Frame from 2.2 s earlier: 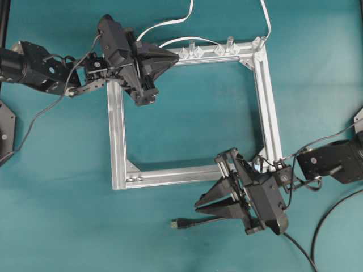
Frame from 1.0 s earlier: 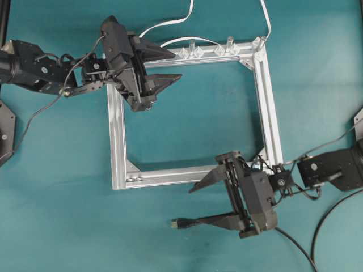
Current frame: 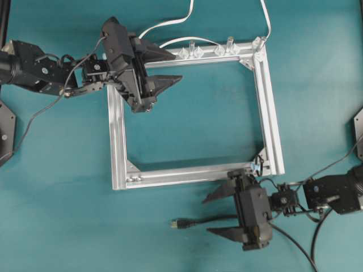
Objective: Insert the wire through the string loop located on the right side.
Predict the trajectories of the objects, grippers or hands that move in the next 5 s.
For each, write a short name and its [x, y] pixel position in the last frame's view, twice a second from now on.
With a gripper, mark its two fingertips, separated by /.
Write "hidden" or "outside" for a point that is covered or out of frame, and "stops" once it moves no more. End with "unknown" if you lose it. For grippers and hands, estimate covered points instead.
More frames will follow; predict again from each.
black USB cable: [278, 229] [278, 229] [278, 229] [278, 228] [278, 227] [280, 225] [280, 223] [287, 222] [299, 221] [318, 221] [322, 217]
robot's right gripper: [207, 236]/[202, 202] [206, 235]/[201, 203] [204, 236]/[200, 204] [208, 223]/[208, 221] [207, 224]/[207, 221] [208, 226]/[207, 223] [206, 224]/[205, 221] [206, 224]/[206, 221] [235, 225]/[234, 222] [278, 221]/[277, 218] [308, 204]/[306, 201]

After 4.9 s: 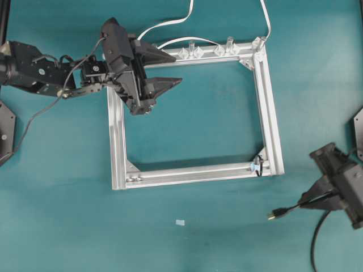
black USB cable: [321, 219] [325, 207] [326, 202] [326, 199] [326, 196] [326, 196] [326, 196] [325, 195] [324, 194] stops
robot's right gripper: [303, 207]/[301, 204] [312, 192]/[310, 190] [306, 162]/[305, 160] [306, 160]/[305, 158] [306, 160]/[305, 158] [306, 161]/[305, 158] [306, 161]/[305, 158] [304, 161]/[304, 159] [296, 163]/[296, 160] [285, 163]/[285, 161] [273, 165]/[273, 163]

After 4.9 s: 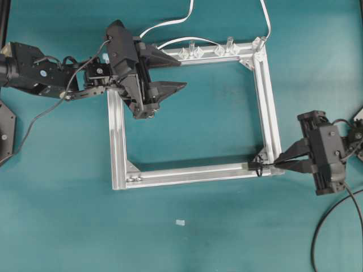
robot's left gripper: [178, 60]/[186, 87] [177, 62]/[185, 88] [177, 62]/[185, 88] [184, 99]/[188, 127] [181, 143]/[184, 171] [183, 156]/[185, 183] [219, 157]/[222, 184] [239, 152]/[241, 180] [241, 160]/[242, 171] stops
robot's right gripper: [275, 165]/[275, 162] [265, 166]/[265, 164] [260, 167]/[260, 165] [260, 167]/[260, 164] [260, 166]/[259, 164] [260, 166]/[259, 164] [260, 166]/[259, 164] [259, 166]/[259, 163] [259, 165]/[259, 162] [261, 165]/[261, 163] [265, 178]/[261, 150]

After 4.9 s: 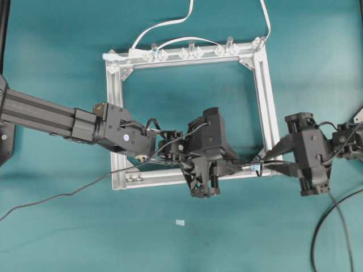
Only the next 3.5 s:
black USB cable: [320, 198] [319, 198] [313, 197] [291, 194] [272, 187] [256, 174] [247, 168] [248, 166]
robot's left gripper: [241, 160]/[242, 171] [241, 160]/[242, 171] [227, 158]/[228, 169] [192, 151]/[193, 163] [151, 152]/[151, 164] [113, 151]/[114, 163] [92, 159]/[92, 170] [91, 157]/[93, 175]
robot's right gripper: [264, 173]/[261, 155] [275, 180]/[269, 145] stops

